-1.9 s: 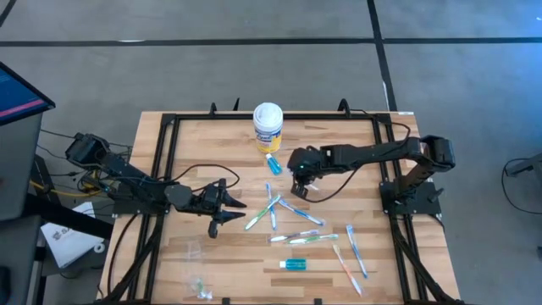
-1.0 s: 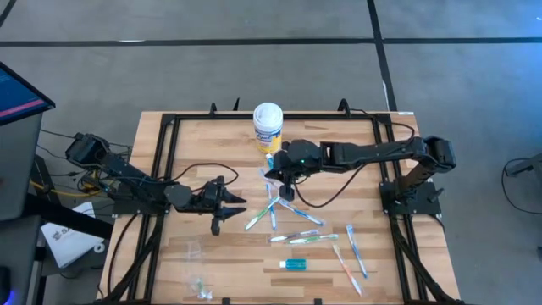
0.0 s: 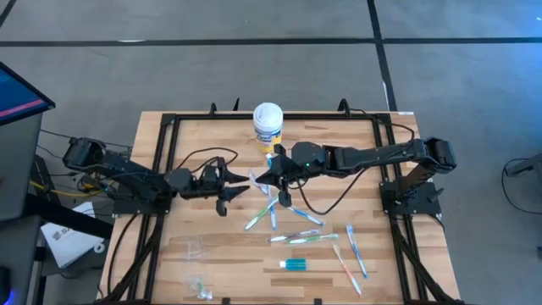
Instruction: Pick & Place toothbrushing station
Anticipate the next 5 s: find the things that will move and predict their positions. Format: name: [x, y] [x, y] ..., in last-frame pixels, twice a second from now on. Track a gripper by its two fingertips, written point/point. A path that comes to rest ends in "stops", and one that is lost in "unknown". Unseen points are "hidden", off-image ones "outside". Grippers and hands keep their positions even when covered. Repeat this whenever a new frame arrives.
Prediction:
wrapped pale purple toothbrush: [260, 185] [259, 184] [258, 184] [257, 184] [254, 185] [242, 196] [222, 223] [202, 249] [190, 268] [191, 273] [193, 278]
robot's left gripper: [250, 179]/[250, 186] [252, 178]/[252, 185] [258, 180]/[259, 187] [261, 181]/[262, 186] [261, 185]/[261, 186] [247, 195]/[247, 196] [225, 226]/[224, 228] [201, 257]/[199, 259] [187, 271]/[185, 273] [190, 280]/[187, 282] [193, 282]/[190, 284]

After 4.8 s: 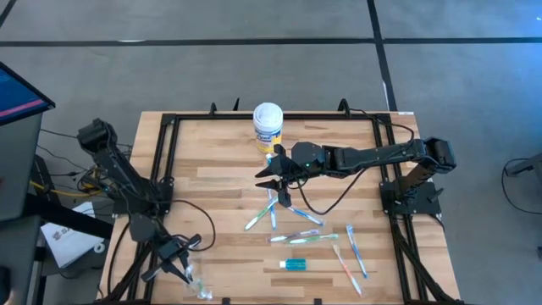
wrapped pale purple toothbrush: [192, 277] [193, 279] [194, 280] [196, 286] stops
robot's left gripper: [191, 282]/[190, 284] [193, 282]/[190, 285] [193, 283]/[190, 285] [195, 281]/[187, 287] [194, 281]/[186, 288] [201, 283]/[195, 288] [199, 283]/[193, 288] [218, 257]/[214, 263] [236, 228]/[234, 234] [238, 223]/[236, 230] [238, 223]/[236, 230]
robot's right gripper: [256, 185]/[255, 178] [256, 185]/[255, 178] [256, 185]/[255, 178] [256, 185]/[255, 178] [256, 185]/[255, 178] [256, 185]/[255, 178] [256, 185]/[256, 178] [275, 196]/[276, 190] [290, 209]/[291, 203] stops

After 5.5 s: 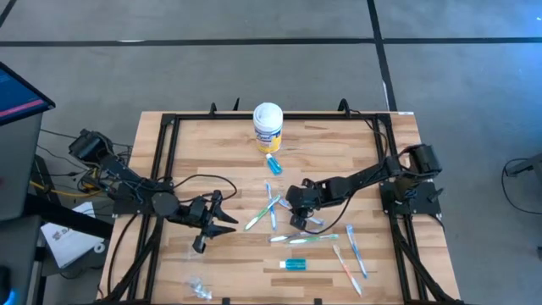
wrapped blue toothbrush: [301, 212] [301, 212] [301, 210] [296, 211] [276, 208] [267, 208] [261, 207] [257, 205] [253, 199] stops
robot's left gripper: [238, 224]/[236, 230] [238, 224]/[236, 230] [238, 224]/[236, 230] [238, 224]/[236, 230] [238, 224]/[236, 230] [239, 218]/[238, 224] [240, 209]/[240, 215] [244, 201]/[243, 207] [246, 192]/[245, 201] [246, 190]/[246, 199] [254, 191]/[254, 199]
robot's right gripper: [290, 210]/[292, 204] [290, 209]/[292, 203] [291, 207]/[291, 206] [284, 207]/[284, 207] [264, 206]/[264, 206] [254, 204]/[254, 204] [247, 204]/[247, 204] [246, 202]/[246, 202] [245, 195]/[245, 195] stops

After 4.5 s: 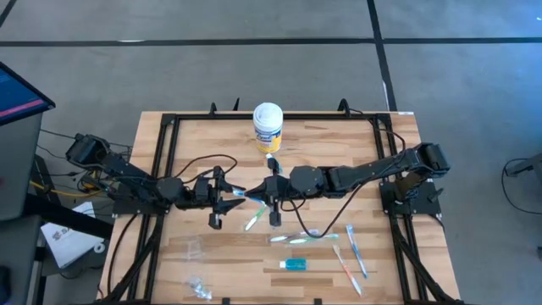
wrapped blue toothbrush: [253, 198] [253, 198] [252, 197] [252, 198] [250, 201] [236, 209] [220, 228] [203, 249] [197, 260] [194, 269] [191, 278]
robot's left gripper: [246, 190]/[246, 199] [254, 191]/[254, 199] [252, 191]/[252, 199] [253, 195]/[253, 196] [250, 198]/[250, 199] [237, 208]/[237, 209] [222, 226]/[222, 227] [204, 251]/[204, 252] [188, 267]/[187, 268] [185, 271]/[184, 272] [191, 272]/[190, 273]

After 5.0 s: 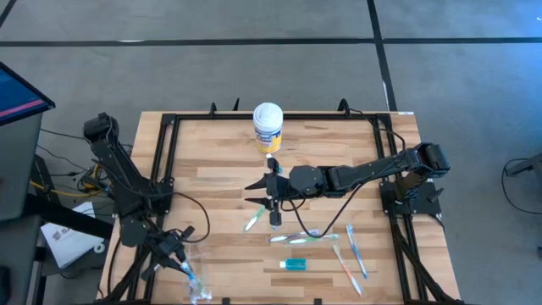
wrapped blue toothbrush: [191, 278] [192, 283] [193, 285] [193, 286] [193, 286] [193, 286] [193, 287] [192, 290] stops
robot's left gripper: [191, 272]/[190, 273] [195, 272]/[194, 273] [197, 273]/[196, 274] [199, 272]/[198, 273] [200, 272]/[198, 274] [201, 271]/[198, 275] [201, 272]/[198, 277] [200, 276]/[193, 284] [201, 277]/[193, 286] [224, 250]/[219, 260] [242, 215]/[240, 225]
robot's right gripper: [245, 199]/[245, 190] [245, 199]/[245, 190] [245, 199]/[245, 190] [245, 199]/[245, 190] [245, 198]/[245, 190] [245, 199]/[245, 190] [246, 199]/[246, 190] [246, 199]/[246, 190] [249, 201]/[249, 192] [264, 198]/[265, 190] [273, 175]/[276, 169]

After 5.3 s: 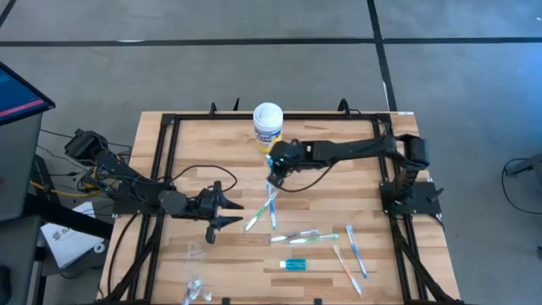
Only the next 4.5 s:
small blue mouthwash bottle: [274, 164] [274, 164] [274, 164] [274, 164] [274, 164] [266, 172] [255, 178] [245, 179] [236, 178] [229, 178]
robot's left gripper: [244, 209]/[243, 218] [244, 208]/[243, 217] [244, 208]/[243, 217] [244, 208]/[243, 217] [244, 208]/[243, 217] [244, 202]/[244, 211] [241, 186]/[243, 195] [231, 173]/[233, 181] [221, 171]/[222, 179] [220, 172]/[221, 180]
robot's right gripper: [273, 167]/[277, 162] [274, 168]/[278, 163] [273, 170]/[279, 164] [274, 172]/[280, 165] [276, 173]/[279, 169] [268, 181]/[270, 176] [259, 184]/[261, 178] [250, 184]/[252, 178] [240, 182]/[241, 176] [235, 182]/[237, 175]

